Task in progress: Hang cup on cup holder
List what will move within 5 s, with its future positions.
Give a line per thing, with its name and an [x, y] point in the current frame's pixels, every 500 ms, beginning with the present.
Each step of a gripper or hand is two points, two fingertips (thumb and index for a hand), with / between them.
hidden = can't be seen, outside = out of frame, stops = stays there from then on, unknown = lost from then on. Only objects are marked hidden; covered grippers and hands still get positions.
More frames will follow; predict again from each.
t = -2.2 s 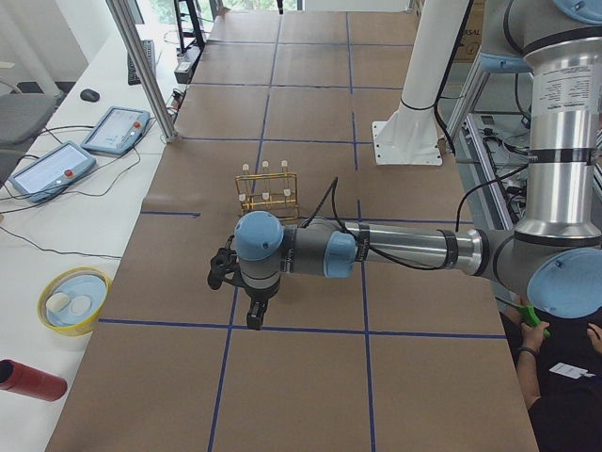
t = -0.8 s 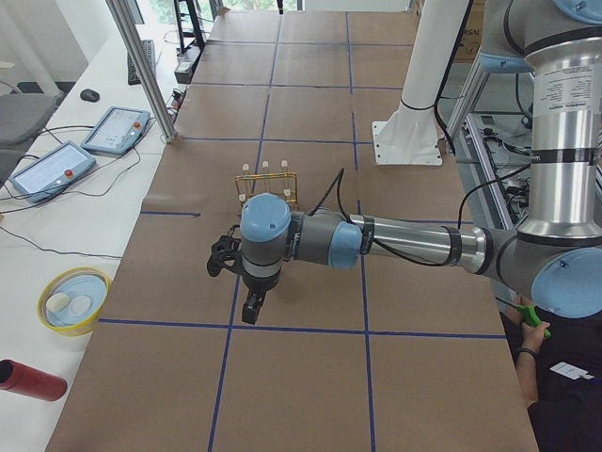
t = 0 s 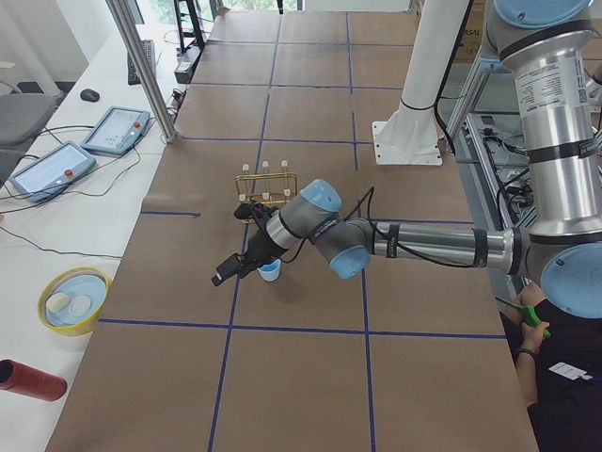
human hand on the right: [519, 298]/[523, 305] [519, 298]/[524, 305] [520, 298]/[524, 305] [520, 298]/[525, 305] [535, 301]/[532, 307] [555, 307]/[542, 309] [576, 312]/[552, 311] [580, 312]/[553, 307] [581, 308]/[554, 309] stops
robot's left gripper: [213, 285]/[237, 278] [236, 286]/[257, 280] [250, 285]/[267, 272] [262, 284]/[278, 269] [285, 286]/[295, 264] [296, 293]/[301, 269] [300, 285]/[303, 261] [298, 282]/[302, 259] [288, 280]/[290, 257] [281, 281]/[283, 257] [277, 280]/[278, 256]

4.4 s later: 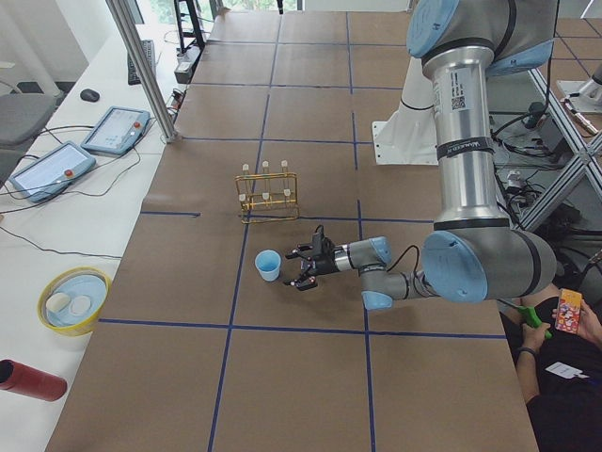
light blue cup: [268, 266] [268, 266] [268, 266] [267, 264] [265, 261] [264, 259] [266, 243] [270, 225] [278, 210] [285, 196] [292, 194]
robot's left gripper: [283, 282]/[285, 258] [277, 280]/[279, 256] [273, 282]/[274, 258] [268, 280]/[269, 256] [264, 280]/[265, 259] [260, 271]/[261, 255] [258, 240]/[262, 227] [261, 227]/[267, 222] [266, 215]/[272, 218] [277, 193]/[279, 206] [286, 181]/[285, 199]

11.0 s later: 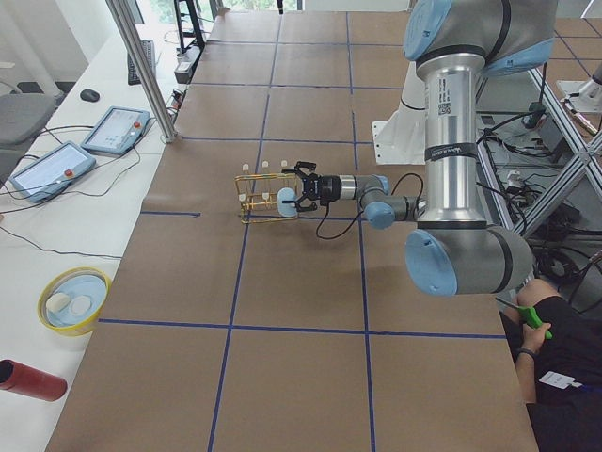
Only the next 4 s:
robot's left gripper: [282, 174]/[282, 202] [272, 204]/[275, 229] [264, 235]/[276, 236] [245, 240]/[262, 227] [242, 266]/[254, 240] [236, 276]/[240, 247] [237, 277]/[242, 247] [239, 290]/[247, 260] [239, 312]/[249, 281]

